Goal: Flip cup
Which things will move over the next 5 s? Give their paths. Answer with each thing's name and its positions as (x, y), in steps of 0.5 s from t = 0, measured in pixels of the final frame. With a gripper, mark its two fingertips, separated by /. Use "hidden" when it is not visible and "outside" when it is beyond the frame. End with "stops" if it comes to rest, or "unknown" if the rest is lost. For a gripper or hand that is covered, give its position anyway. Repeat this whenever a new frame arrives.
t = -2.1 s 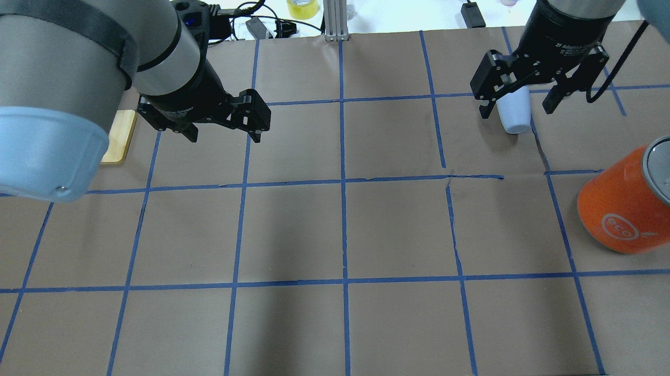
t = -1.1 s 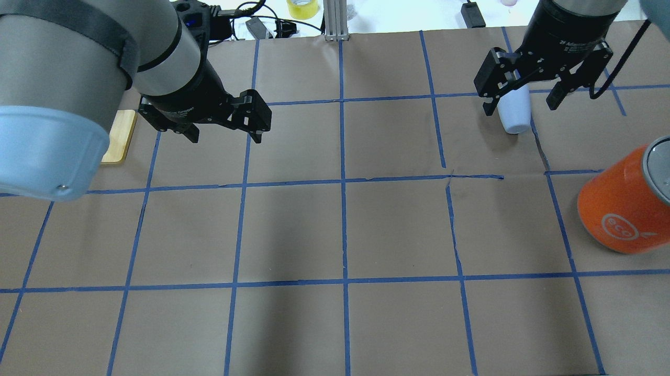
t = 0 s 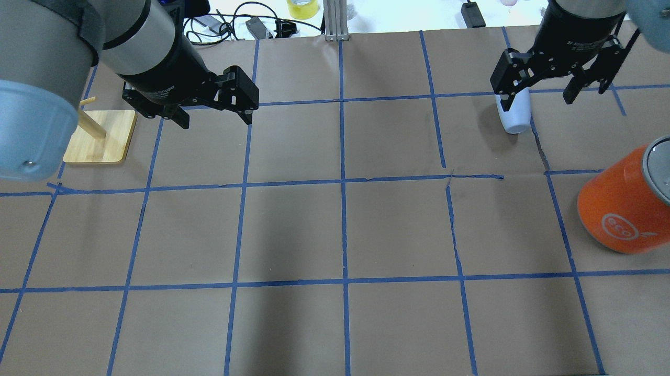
pale blue cup: (514, 110) (514, 110) (514, 110) (514, 110) (515, 110) (503, 108) (460, 101) (416, 94) (374, 96) (336, 124) (311, 147)
robot's right gripper: (507, 107)/(564, 100) (516, 107)/(566, 101) (504, 109)/(546, 105) (503, 110)/(542, 107) (503, 112)/(540, 110) (500, 113)/(529, 113) (497, 93)/(526, 89) (434, 93)/(458, 77) (373, 113)/(382, 87) (336, 140)/(338, 114) (313, 162)/(313, 135)

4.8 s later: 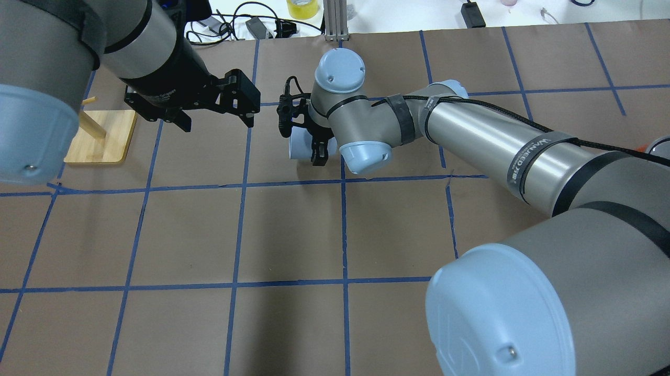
pale blue cup: (312, 145) (309, 152) (305, 156) stops
robot's left gripper: (193, 127)/(249, 122) (193, 127)/(249, 121) (193, 127)/(249, 122) (196, 131)/(252, 126) (196, 135)/(251, 131) (209, 131)/(253, 120) (241, 135)/(273, 120) (273, 144)/(297, 127) (268, 148)/(290, 132) (271, 158)/(292, 142) (286, 158)/(305, 141)
robot's right gripper: (318, 157)/(318, 131) (311, 168)/(311, 142) (310, 166)/(309, 133) (327, 141)/(331, 105) (376, 118)/(402, 90) (435, 114)/(476, 106) (479, 120)/(531, 121) (486, 114)/(543, 117) (470, 120)/(527, 122) stops

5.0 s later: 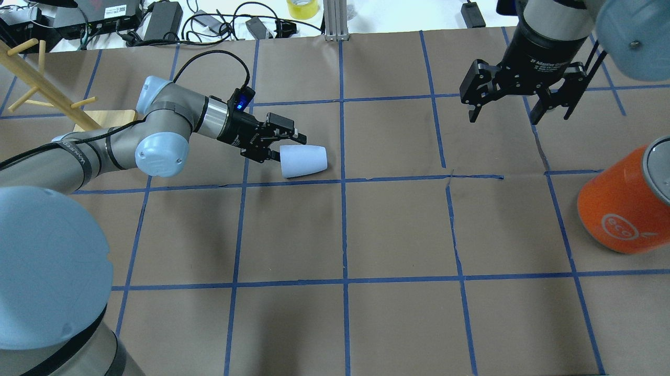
pale blue cup: (304, 160) (304, 159) (306, 158) (305, 157) (282, 147) (234, 130) (196, 119) (189, 124) stops
robot's left gripper: (286, 158)/(304, 141) (294, 154)/(312, 137) (298, 148)/(311, 137) (304, 139)/(306, 138) (285, 129)/(286, 128) (231, 120)/(233, 120) (210, 112)/(212, 112) (200, 117)/(203, 118) (189, 112)/(208, 117) (172, 110)/(208, 114) (163, 117)/(212, 121)

